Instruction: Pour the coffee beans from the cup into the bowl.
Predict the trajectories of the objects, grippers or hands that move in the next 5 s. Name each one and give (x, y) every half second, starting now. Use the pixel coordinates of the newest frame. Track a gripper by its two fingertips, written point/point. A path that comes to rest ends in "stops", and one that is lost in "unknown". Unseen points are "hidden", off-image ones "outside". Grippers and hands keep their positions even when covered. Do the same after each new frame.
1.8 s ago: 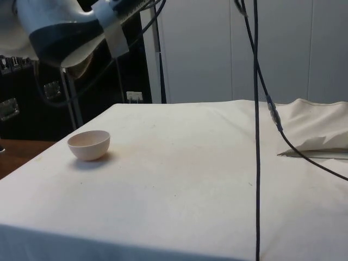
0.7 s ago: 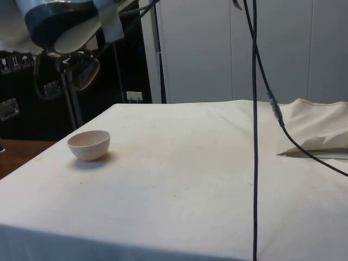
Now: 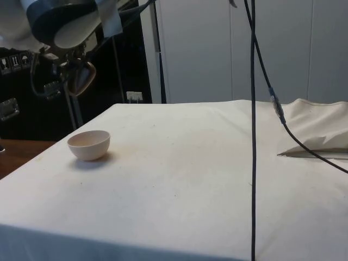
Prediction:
small brown cup: (80, 78) (77, 83) (76, 86) (76, 90) (76, 92) (77, 92) (77, 91) (77, 90) (77, 90) (77, 94) (78, 95)
black two-finger gripper: (74, 75)/(82, 68) (71, 78)/(79, 72) (72, 81)/(80, 75) (72, 84)/(81, 78) (73, 86)/(82, 80) (75, 85)/(83, 80) (76, 85)/(83, 80) (76, 83)/(84, 79) (77, 83)/(84, 79) (78, 87)/(84, 83) (79, 88)/(86, 85)

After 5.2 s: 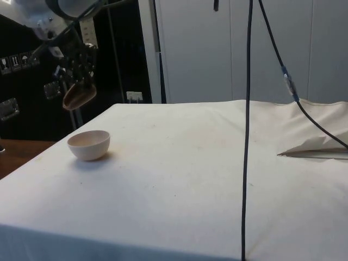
small brown cup: (79, 96) (83, 94) (87, 96) (93, 98) (101, 101) (108, 107) (117, 114) (127, 119) (134, 120) (141, 124) (146, 127)
black two-finger gripper: (81, 89)/(88, 85) (85, 87)/(91, 83) (90, 89)/(96, 85) (97, 91)/(102, 86) (105, 94)/(109, 89) (113, 99)/(117, 95) (123, 107)/(126, 102) (133, 112)/(136, 107) (140, 114)/(143, 109) (146, 117)/(149, 112) (151, 120)/(154, 115)

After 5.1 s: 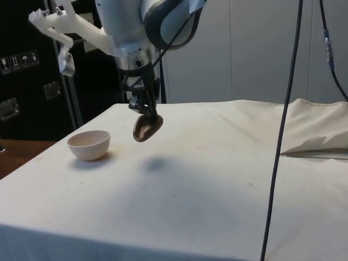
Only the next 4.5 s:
small brown cup: (147, 127) (153, 129) (163, 128) (173, 131) (175, 133) (176, 135) (176, 138) (179, 142) stops
black two-finger gripper: (152, 121)/(154, 116) (158, 123)/(160, 118) (167, 123)/(169, 118) (176, 126)/(178, 121) (177, 129)/(180, 124) (177, 132)/(181, 126) (177, 134)/(181, 129) (175, 135)/(184, 124) (172, 123)/(184, 112) (169, 110)/(181, 100)

